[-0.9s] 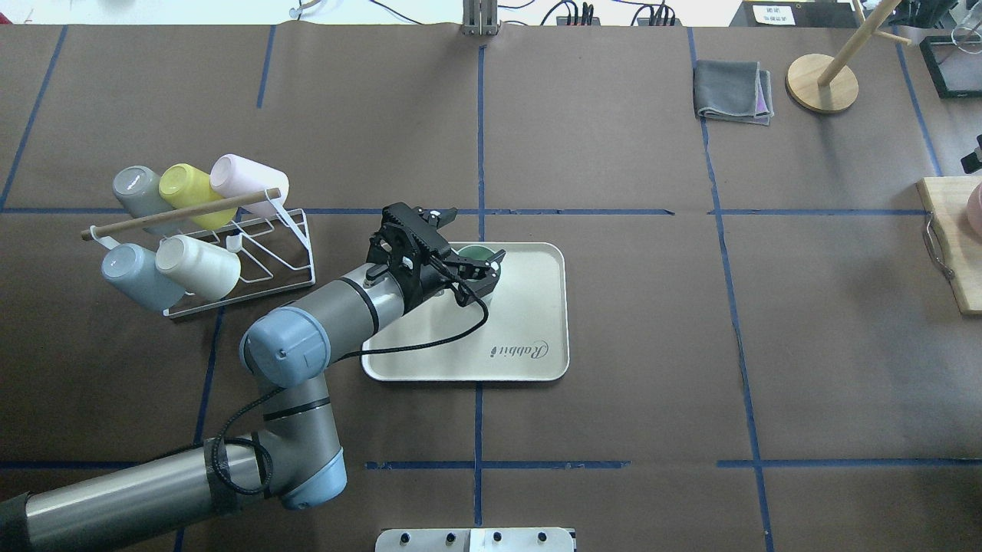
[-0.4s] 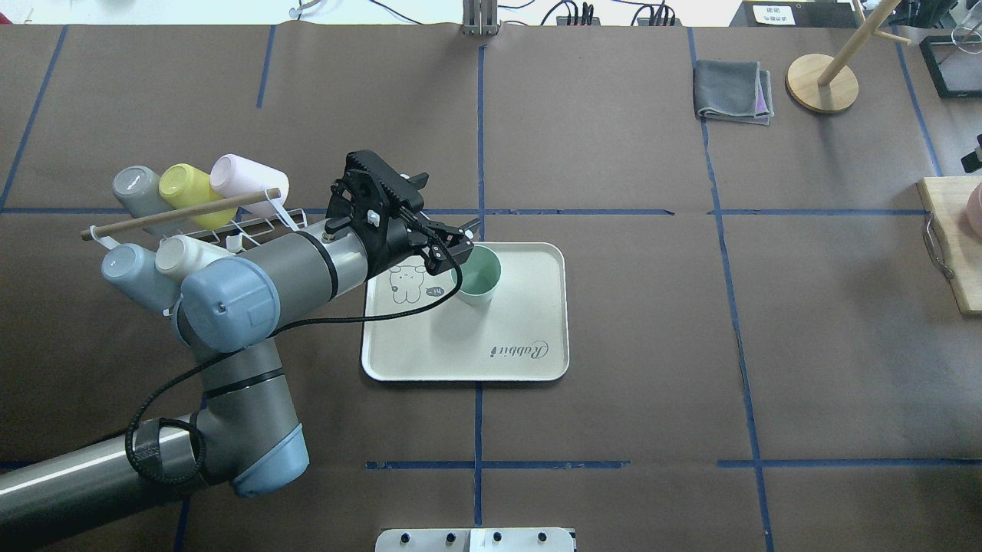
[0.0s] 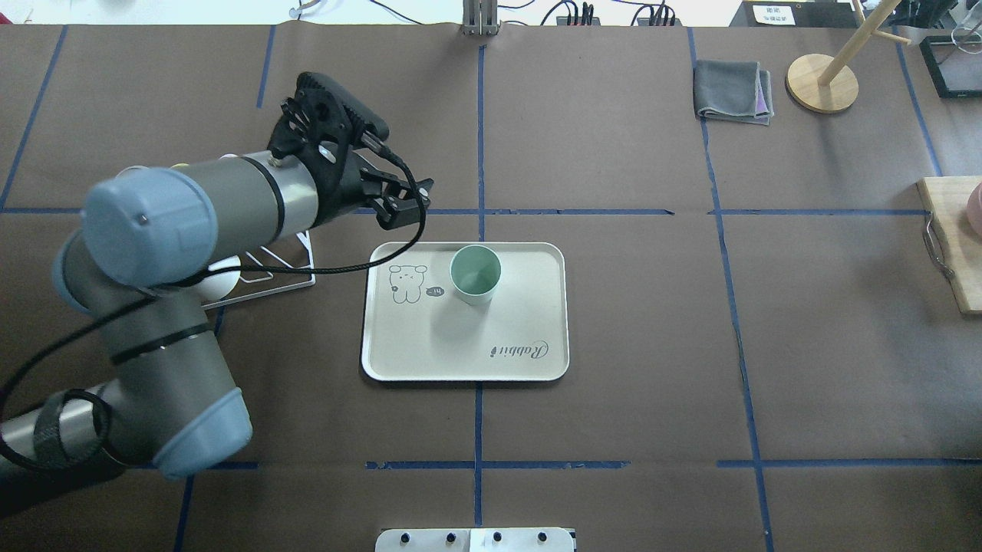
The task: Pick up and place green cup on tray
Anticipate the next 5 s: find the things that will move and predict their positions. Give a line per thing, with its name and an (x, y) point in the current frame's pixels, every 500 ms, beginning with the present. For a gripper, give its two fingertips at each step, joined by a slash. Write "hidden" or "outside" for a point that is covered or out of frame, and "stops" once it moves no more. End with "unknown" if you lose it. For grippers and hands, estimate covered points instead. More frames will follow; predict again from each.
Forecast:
black gripper: (431, 182)/(417, 216) (272, 125)/(262, 142) (114, 106)/(106, 120) (25, 98)/(17, 112) outside outside outside outside outside outside outside

